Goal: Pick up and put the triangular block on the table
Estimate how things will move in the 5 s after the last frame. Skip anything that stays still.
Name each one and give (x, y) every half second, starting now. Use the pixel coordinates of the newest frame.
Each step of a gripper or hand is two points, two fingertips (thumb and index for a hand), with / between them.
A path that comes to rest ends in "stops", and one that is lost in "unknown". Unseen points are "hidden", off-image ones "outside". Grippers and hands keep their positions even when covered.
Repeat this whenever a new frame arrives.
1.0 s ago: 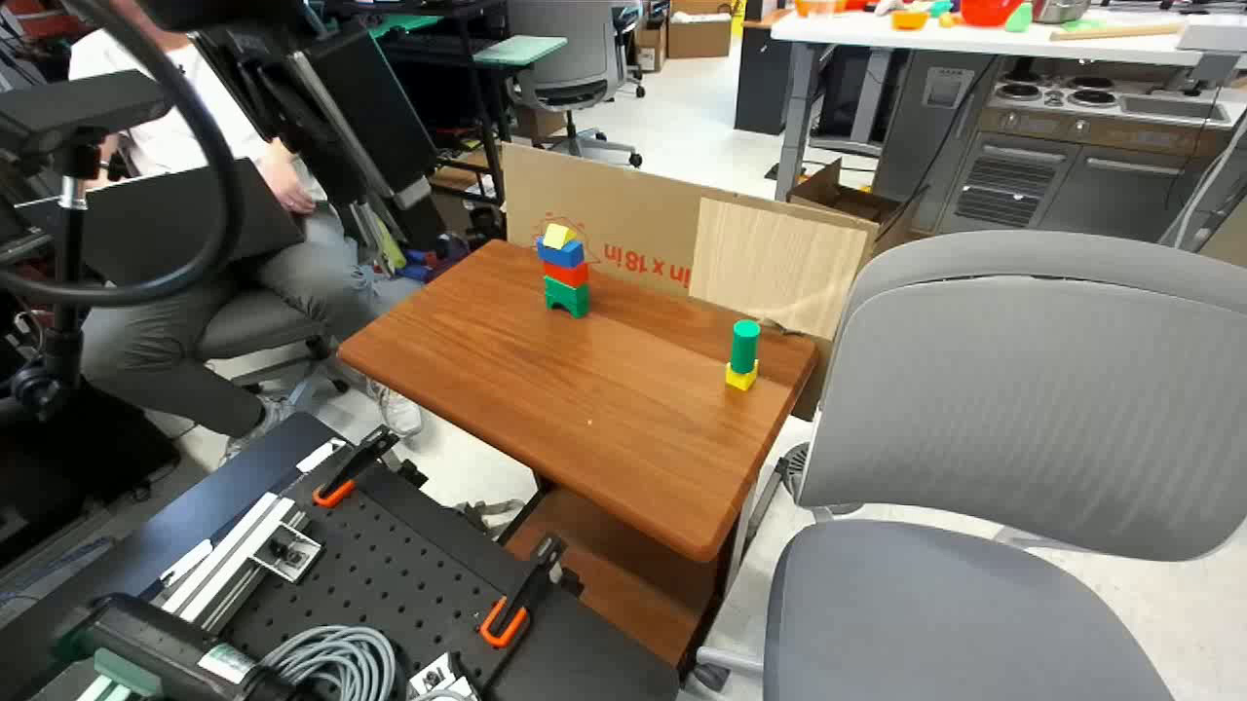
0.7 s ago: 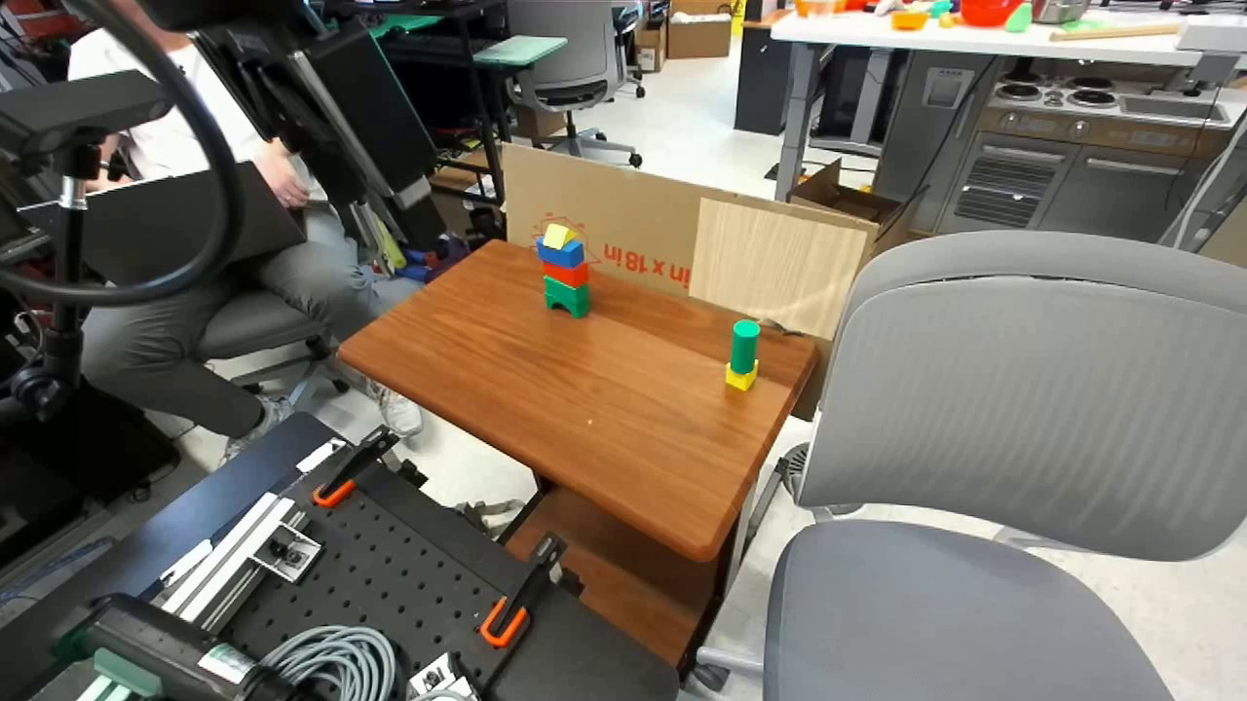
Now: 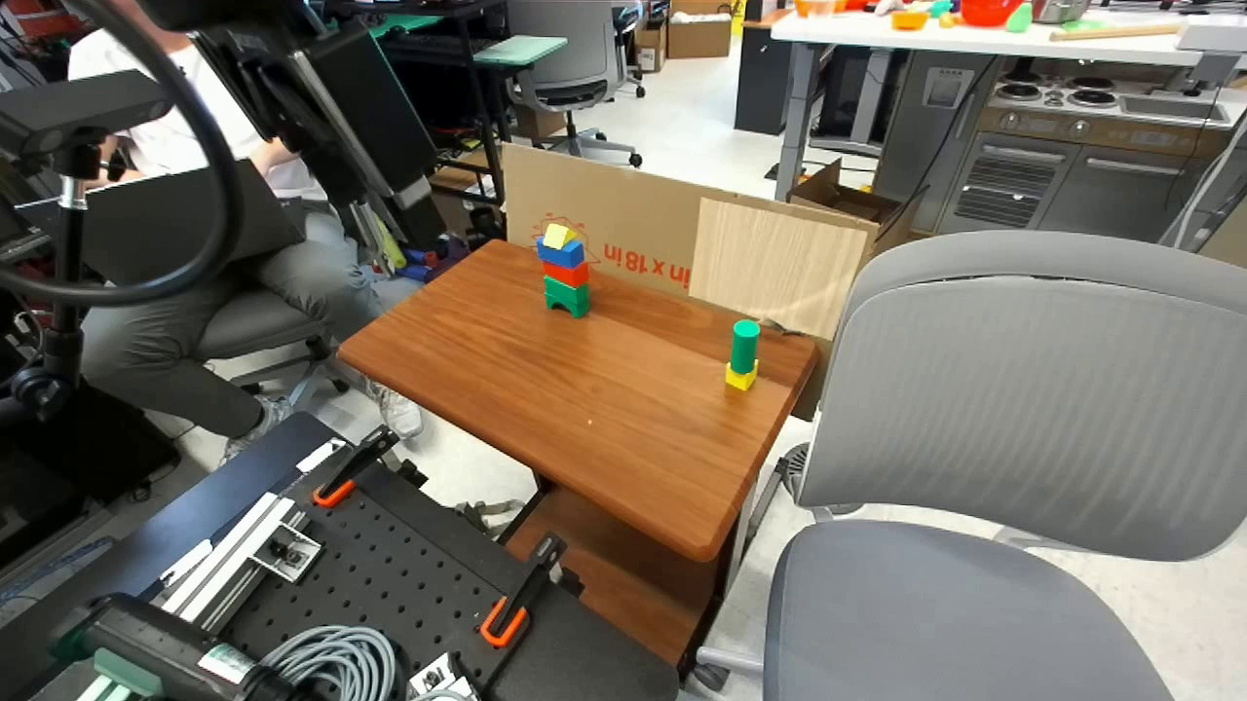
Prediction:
person's hand: outside outside outside (164, 14)/(152, 2) (181, 19)/(184, 4) (182, 18)/(188, 4) (177, 20)/(183, 4) (176, 21)/(183, 6) (175, 17)/(182, 3) stops
gripper: (431, 241)/(358, 205) (429, 244)/(358, 207) (454, 258)/(387, 225) (507, 261)/(446, 232) (546, 234)/(490, 212) (573, 226)/(523, 207) (579, 215)/(531, 198) (583, 230)/(536, 213) (583, 235)/(537, 218) stops

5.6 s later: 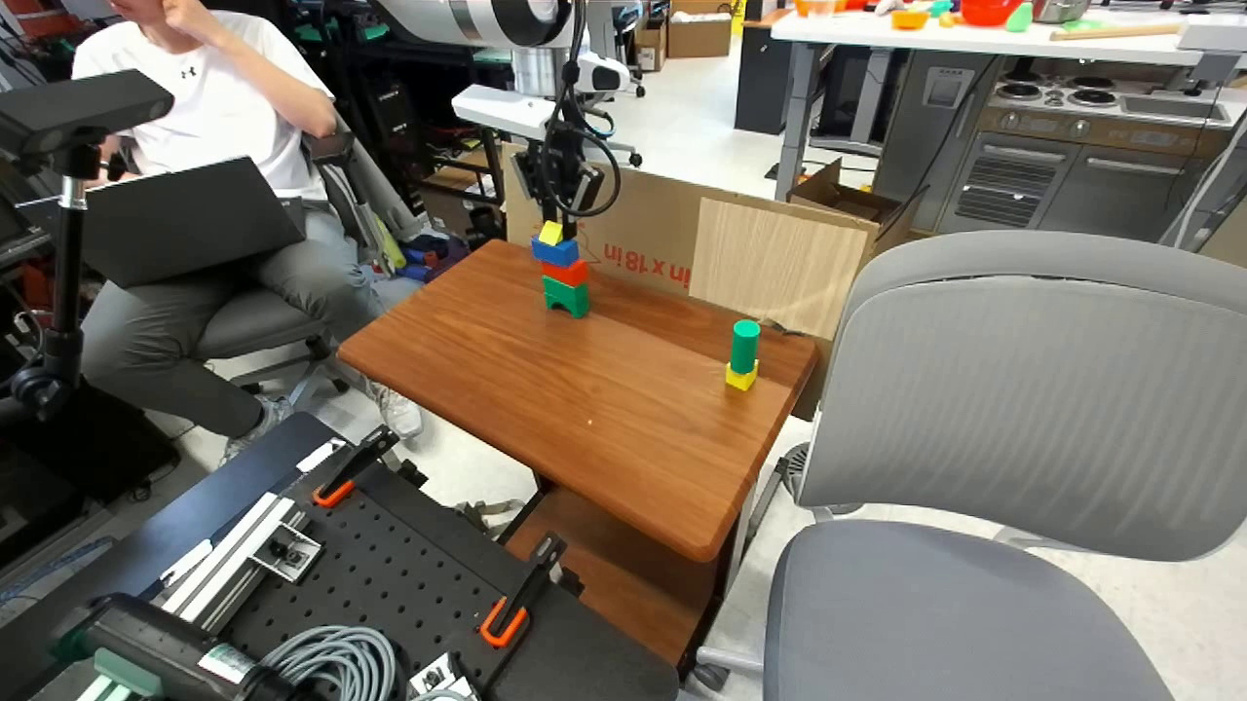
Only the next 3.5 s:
yellow triangular block: (555, 232) (567, 229) (588, 250) (609, 331) (598, 384) (599, 396) stops
gripper: (570, 236)/(553, 230) (582, 231)/(566, 224) (611, 246)/(593, 239) (628, 344)/(610, 333) (612, 401)/(595, 389) (616, 404)/(594, 390) (632, 362)/(581, 334) (603, 246)/(543, 221)

